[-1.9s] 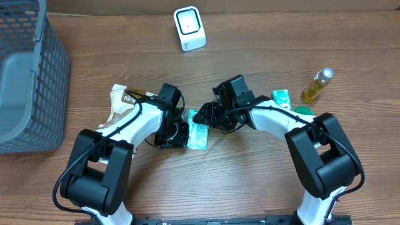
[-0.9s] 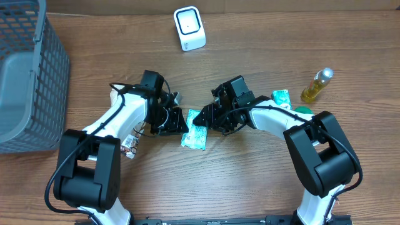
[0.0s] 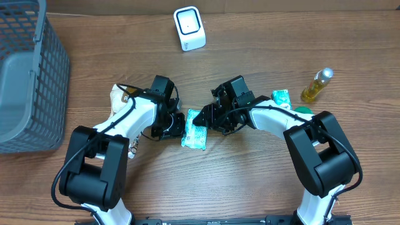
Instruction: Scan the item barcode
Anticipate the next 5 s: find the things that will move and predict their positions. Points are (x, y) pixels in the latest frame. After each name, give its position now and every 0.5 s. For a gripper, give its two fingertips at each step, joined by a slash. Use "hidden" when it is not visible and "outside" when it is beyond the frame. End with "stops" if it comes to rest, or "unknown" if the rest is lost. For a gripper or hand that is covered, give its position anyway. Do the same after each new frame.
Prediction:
teal wipes packet: (196, 129) (196, 129) (196, 129) (196, 129) (196, 129) (196, 129) (195, 130) (194, 130) (197, 131) (197, 127) (194, 119)
robot's left gripper: (176, 136)/(184, 135) (177, 139)/(178, 139) (181, 133)/(188, 132) (184, 134)/(192, 133) (184, 134)/(192, 132) (184, 134)/(192, 132) (186, 134)/(189, 133) (174, 122)/(178, 121) (153, 126)/(174, 123) (117, 111)/(145, 102) (105, 111)/(133, 99)
robot's right gripper: (195, 124)/(206, 126) (195, 124)/(206, 126) (195, 124)/(206, 126) (195, 123)/(205, 126) (199, 123)/(206, 125) (199, 124)/(201, 125) (199, 125)/(200, 125) (200, 126)/(201, 126) (202, 126)/(202, 126) (203, 117)/(203, 117) (200, 114)/(200, 114)

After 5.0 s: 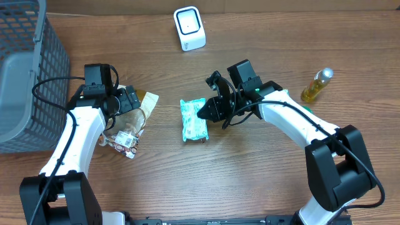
teal wipes packet: (194, 119) (197, 65) (189, 38) (179, 18) (172, 2) (176, 4) (179, 5) (180, 11) (180, 21) (178, 18) (208, 67)
robot's right gripper: (200, 114)/(200, 114) (205, 64)/(205, 64) (193, 23)/(193, 23) (186, 12)/(186, 12) (183, 10)/(183, 10) (198, 4)/(198, 4) (193, 14)/(193, 14) (185, 27)/(185, 27) (183, 38)/(183, 38) (185, 30)/(185, 30) (206, 33)/(206, 33)

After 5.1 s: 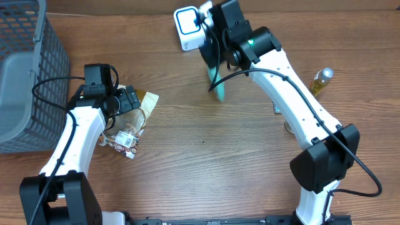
teal wipes packet: (216, 80) (232, 109) (235, 111) (240, 119) (248, 121) (256, 121) (264, 118) stops
robot's right gripper: (210, 55)/(210, 55) (217, 99)/(231, 94) (228, 107)/(238, 104) (241, 115)/(244, 114) (247, 119)/(248, 118) (250, 116)/(264, 114) (241, 100)/(264, 98) (234, 105)/(243, 105) (239, 110)/(241, 110) (244, 114)/(244, 114) (246, 119)/(246, 119)

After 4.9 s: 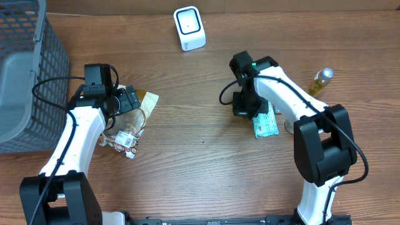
beige and brown snack pouch: (129, 121) (129, 121) (129, 121) (129, 121) (129, 121) (129, 121) (129, 121) (144, 136) (149, 141) stops
robot's left gripper: (105, 111)/(133, 99) (105, 111)/(133, 99) (105, 111)/(133, 99) (104, 111)/(132, 100) (104, 111)/(132, 100) (100, 110)/(129, 99) (106, 111)/(106, 111) (132, 123)/(134, 122) (141, 121)/(143, 121) stops
robot's right gripper: (246, 116)/(246, 116) (253, 122)/(253, 122) (243, 121)/(249, 122) (209, 118)/(223, 120) (185, 128)/(203, 129) (185, 129)/(204, 129) (184, 129)/(205, 128) (185, 128)/(206, 128) (191, 143)/(193, 142) (172, 157)/(172, 157) (165, 154)/(165, 154)

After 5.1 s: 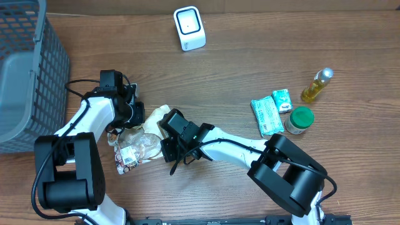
beige and brown snack pouch: (146, 141) (155, 139) (177, 133) (179, 133) (179, 133) (179, 134) (179, 134) (179, 134) (181, 136) (183, 139) (184, 141)
robot's left gripper: (139, 120)/(142, 120) (147, 131)/(149, 131) (161, 124)/(165, 124) (148, 105)/(161, 104) (165, 137)/(165, 137) (166, 150)/(167, 150) (166, 149)/(167, 149) (164, 157)/(165, 157) (161, 153)/(164, 152) (160, 135)/(165, 133) (150, 135)/(159, 133)
robot's right gripper: (166, 152)/(166, 152) (175, 135)/(177, 134) (195, 123)/(199, 123) (195, 118)/(210, 118) (188, 101)/(199, 100) (195, 114)/(207, 113) (196, 111)/(204, 111) (179, 105)/(193, 99) (189, 118)/(201, 114) (202, 133)/(216, 131) (194, 132)/(219, 129)

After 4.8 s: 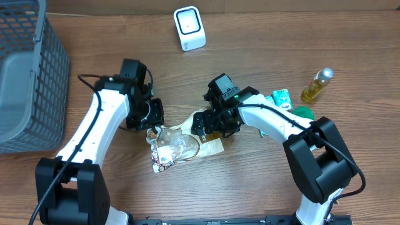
robot's left gripper: (154, 126)/(163, 123) (149, 148)/(157, 146) (151, 141)/(159, 140) stops
robot's right gripper: (194, 132)/(219, 129) (195, 132)/(219, 130) (194, 133)/(218, 131) (194, 133)/(218, 131) (196, 130)/(219, 129) (200, 133)/(224, 131) (200, 133)/(224, 131) (200, 133)/(224, 131) (200, 133)/(224, 132) (197, 135)/(222, 134) (192, 138)/(218, 139)

